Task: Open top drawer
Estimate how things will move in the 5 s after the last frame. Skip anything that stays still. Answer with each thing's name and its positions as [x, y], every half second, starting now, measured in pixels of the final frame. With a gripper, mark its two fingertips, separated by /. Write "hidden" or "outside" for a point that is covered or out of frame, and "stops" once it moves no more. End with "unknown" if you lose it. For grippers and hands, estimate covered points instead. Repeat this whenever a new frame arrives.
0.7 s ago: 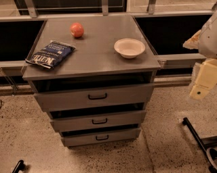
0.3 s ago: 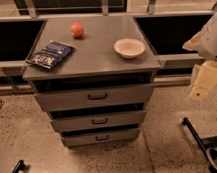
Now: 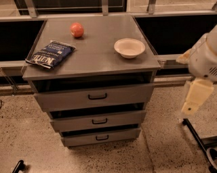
robot gripper: [177, 60]/[183, 118] [168, 80]/[178, 136] [155, 84]/[165, 137] [141, 81]/[150, 130] [129, 81]/[139, 126] [121, 82]/[132, 123] [119, 82]/[131, 122] [118, 81]/[129, 118] [121, 84]/[128, 113] [123, 88]/[128, 110] [122, 89]/[131, 114]

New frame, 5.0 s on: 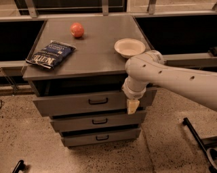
gray top drawer: [95, 95] [95, 98] [96, 101] [96, 103] [97, 105] [97, 105] [97, 105] [97, 105] [97, 105] [97, 108] [98, 113]
robot gripper: [122, 89]/[131, 114] [123, 95]/[133, 119] [123, 100]/[134, 125] [125, 103]/[136, 128] [127, 105]/[139, 131] [128, 94]/[145, 135] [129, 92]/[145, 133] [131, 98]/[144, 130] [134, 104]/[145, 128] [138, 110]/[148, 131] [144, 119]/[153, 138]

